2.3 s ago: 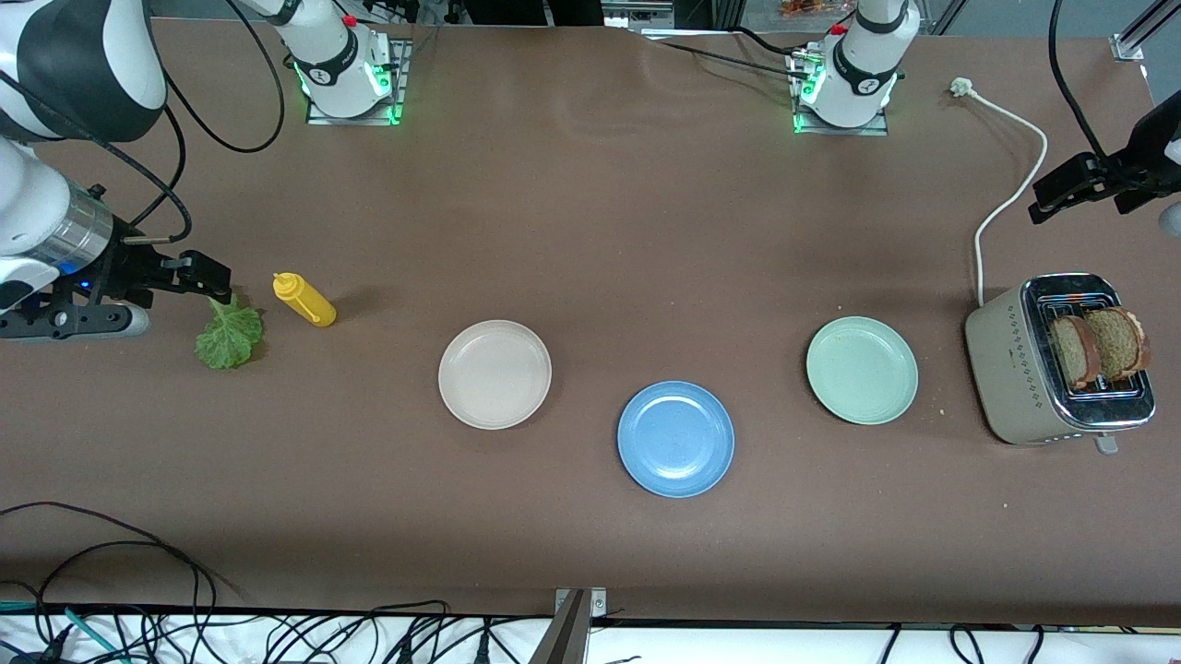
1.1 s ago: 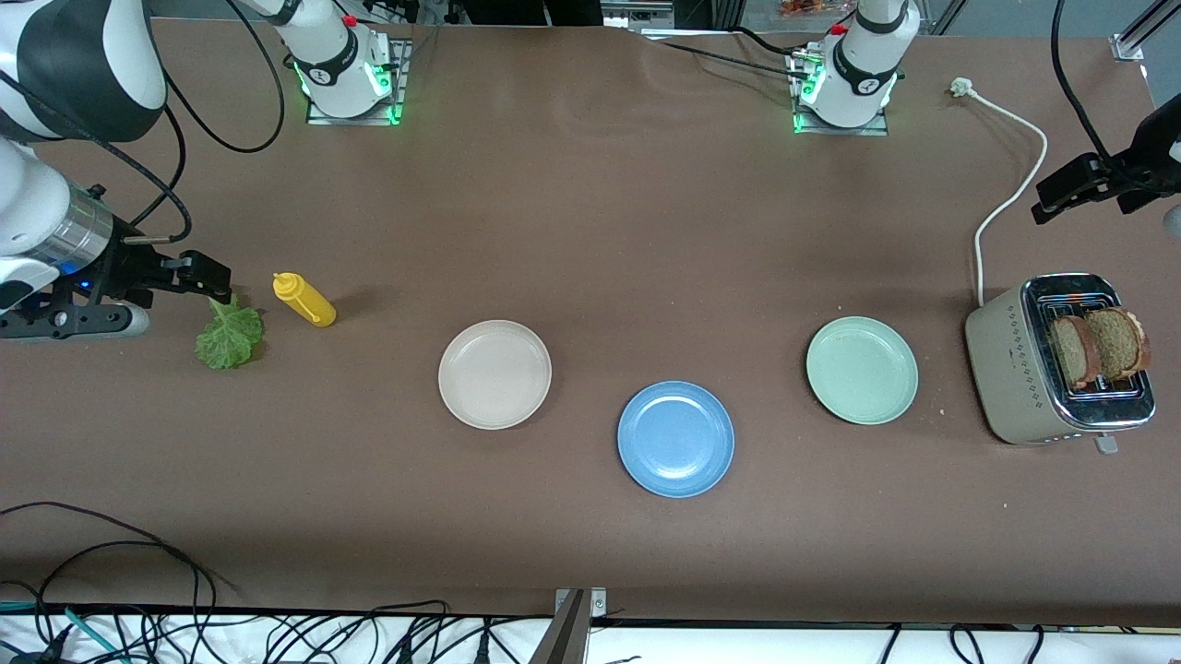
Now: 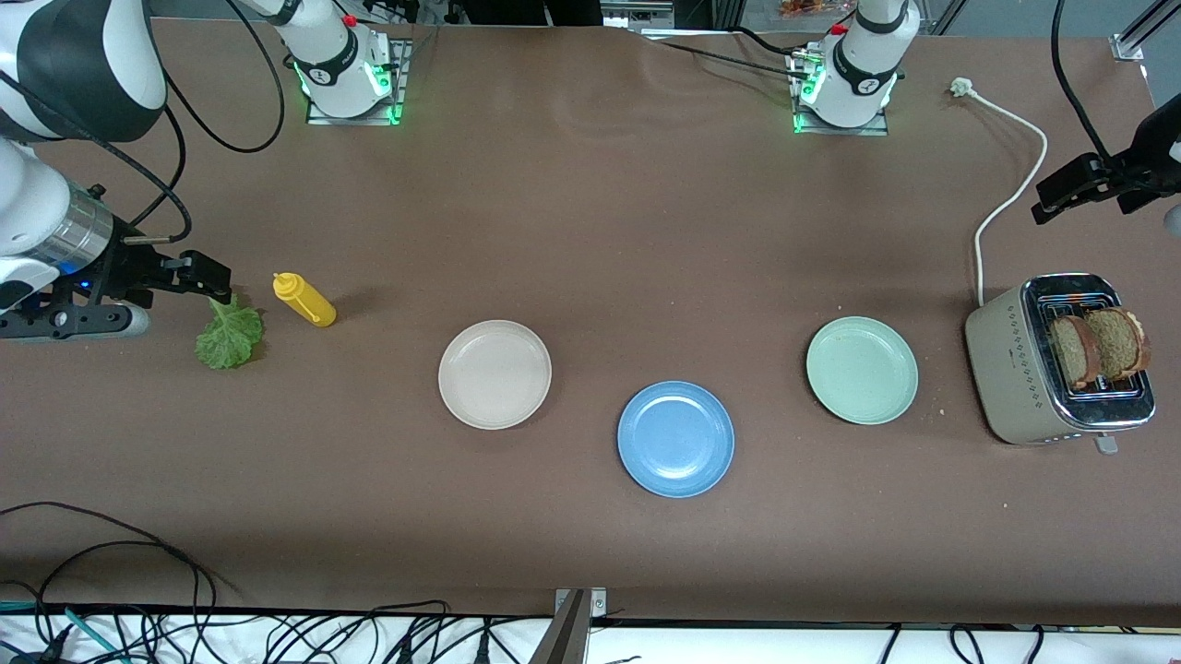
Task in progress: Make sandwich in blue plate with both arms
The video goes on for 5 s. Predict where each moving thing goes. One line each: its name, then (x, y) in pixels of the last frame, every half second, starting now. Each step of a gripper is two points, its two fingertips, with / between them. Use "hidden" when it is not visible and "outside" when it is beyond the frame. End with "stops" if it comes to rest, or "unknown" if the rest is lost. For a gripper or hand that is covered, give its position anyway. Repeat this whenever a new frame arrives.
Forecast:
robot's left gripper: (1038, 215)/(1118, 206) (1038, 216)/(1117, 206) (1029, 226)/(1107, 217) (1034, 251)/(1108, 239) (1019, 300)/(1087, 288) (1040, 341)/(1105, 327) (1037, 368)/(1098, 355) (1055, 370)/(1115, 361) (1066, 371)/(1099, 367) (1080, 369)/(1088, 369) (1119, 341)/(1125, 340)

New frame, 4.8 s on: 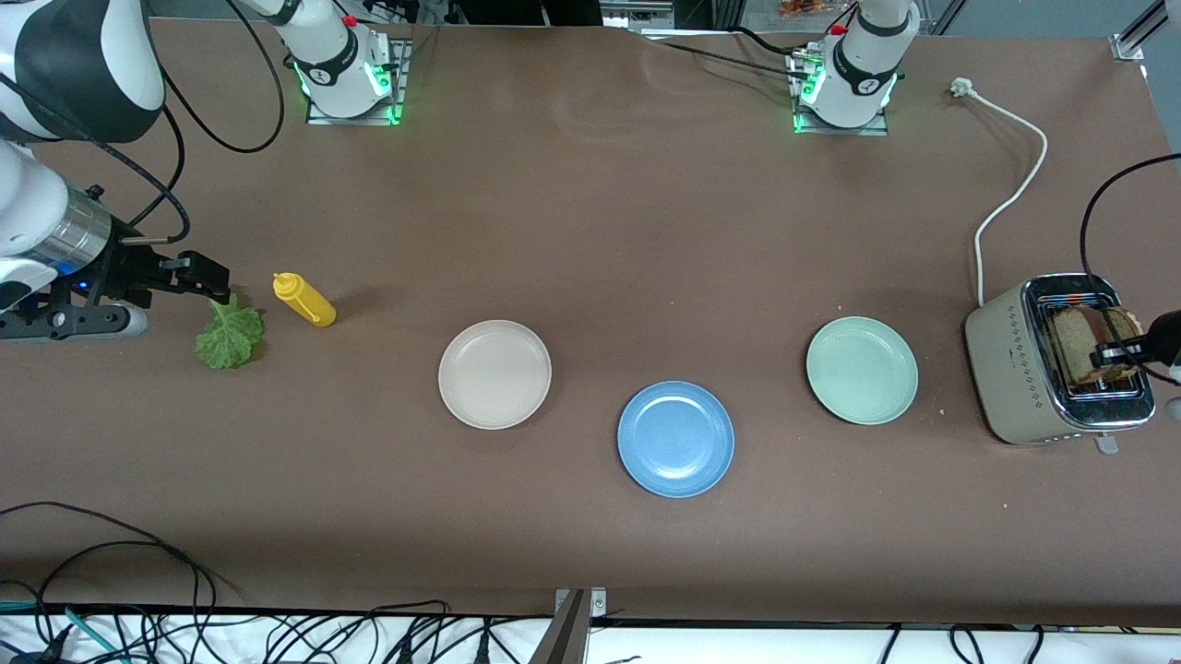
slice of bread: (1076, 345) (1054, 333) (1032, 322) (1011, 311) (892, 341) (766, 374) (687, 401) (668, 418) (658, 425) stops
robot's left gripper: (1096, 359)/(1104, 358) (1152, 309)/(1159, 309) (1169, 286)/(1177, 286) (1044, 314)/(1050, 315) (870, 349)/(874, 350) (742, 393)/(746, 392) (696, 413)/(699, 413) (679, 432)/(682, 432) (674, 430)/(677, 429) (674, 434)/(677, 433) (678, 441)/(687, 441)
robot's right gripper: (151, 301)/(223, 298) (151, 302)/(223, 298) (151, 301)/(223, 298) (151, 301)/(223, 298) (151, 301)/(223, 298) (151, 301)/(222, 298) (147, 302)/(218, 299) (127, 315)/(193, 312) (165, 332)/(223, 330) (180, 326)/(233, 323) (183, 324)/(234, 323)

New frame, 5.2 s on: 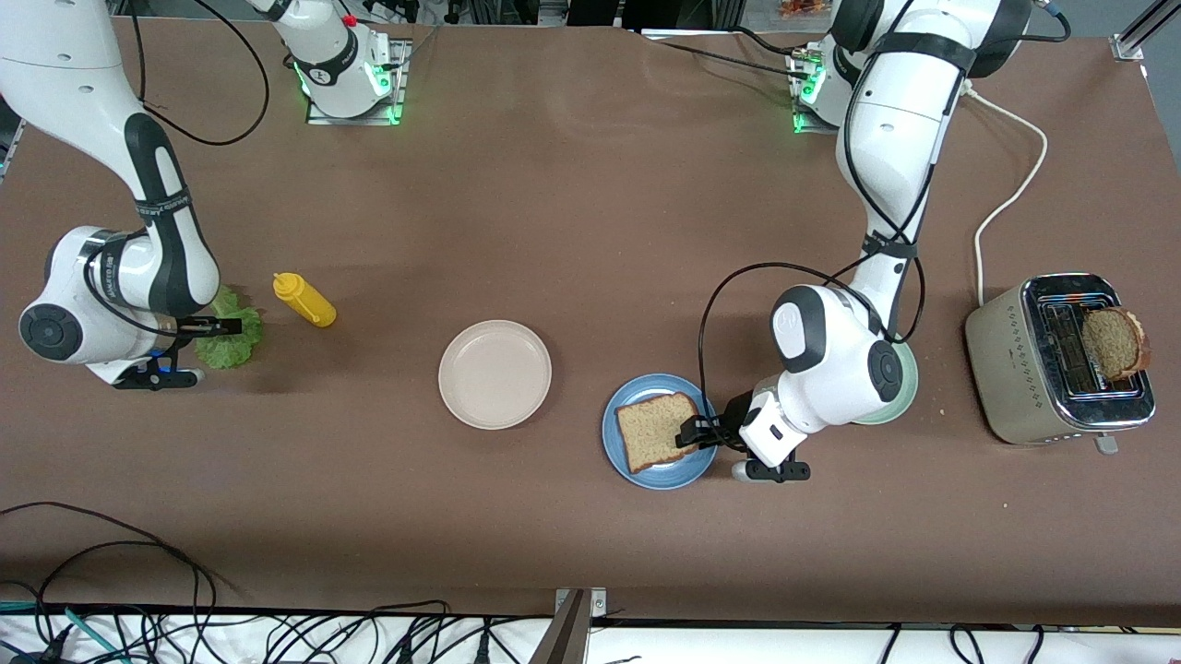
green lettuce leaf: (229, 330) (229, 330) (226, 331) (215, 332) (208, 332) (212, 338) (337, 361) (508, 402) (630, 398) (648, 411) (644, 428)
robot's left gripper: (677, 441)/(695, 442) (675, 440)/(716, 443) (712, 447)/(754, 450) (787, 436)/(830, 440) (877, 401)/(928, 411) (956, 328)/(1022, 343) (983, 255)/(1055, 262) (992, 225)/(1067, 228) (1021, 223)/(1100, 222) (1062, 228)/(1140, 220) (1063, 230)/(1141, 222)
robot's right gripper: (184, 325)/(234, 325) (191, 326)/(239, 328) (194, 326)/(235, 329) (210, 327)/(221, 328) (205, 326)/(210, 326) (184, 328)/(189, 327) (314, 344)/(319, 341) (494, 391)/(498, 387) (624, 388)/(627, 384) (648, 404)/(650, 401) (645, 421)/(648, 418)

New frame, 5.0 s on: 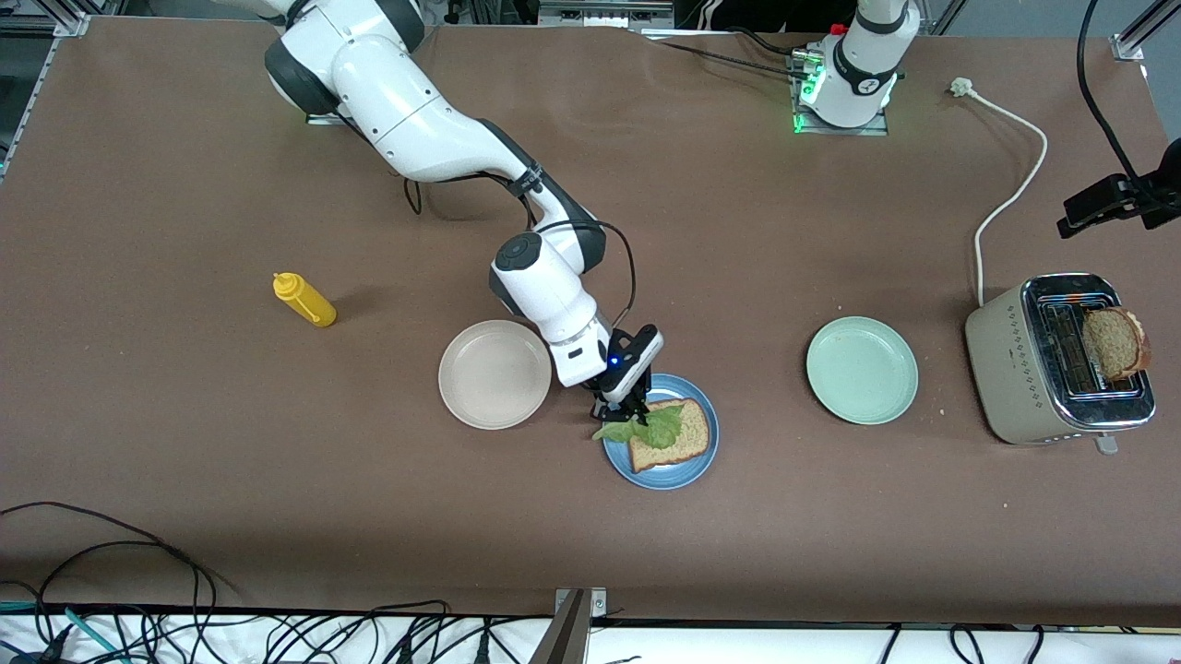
green lettuce leaf: (644, 428) (648, 426) (658, 426) (679, 430) stops
robot's right gripper: (646, 421)/(648, 417) (647, 421)/(649, 418) (655, 416)/(659, 411) (649, 421)/(673, 390) (629, 435)/(661, 400) (540, 437)/(588, 397) (388, 361)/(448, 334) (220, 315)/(285, 301) (171, 325)/(223, 290) (199, 333)/(223, 285) (230, 325)/(239, 274)

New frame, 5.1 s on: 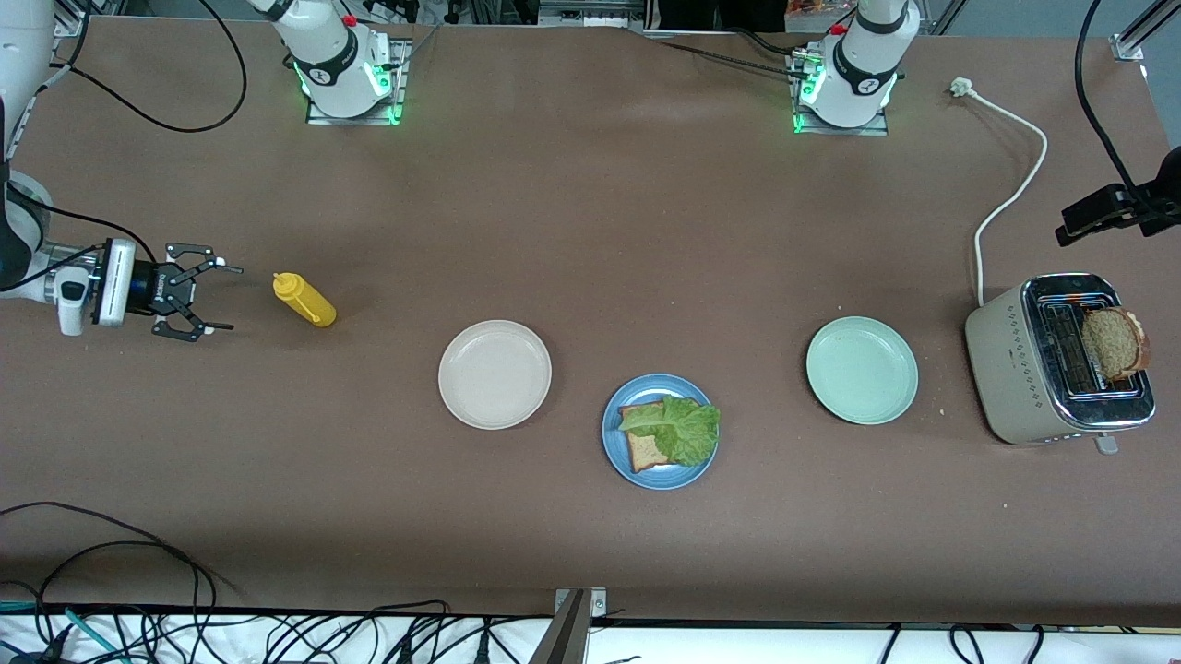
yellow mustard bottle: (304, 299) (304, 299) (305, 299) (310, 300) (328, 325) (358, 370) (421, 409) (519, 421) (566, 413) stops
robot's right gripper: (235, 324)/(243, 272) (252, 328)/(259, 279) (276, 334)/(281, 286) (305, 334)/(308, 288) (333, 329)/(334, 301) (350, 359)/(349, 344) (428, 411)/(429, 404) (504, 427)/(506, 421) (555, 416)/(557, 410) (562, 410)/(565, 406) (547, 413)/(549, 409)

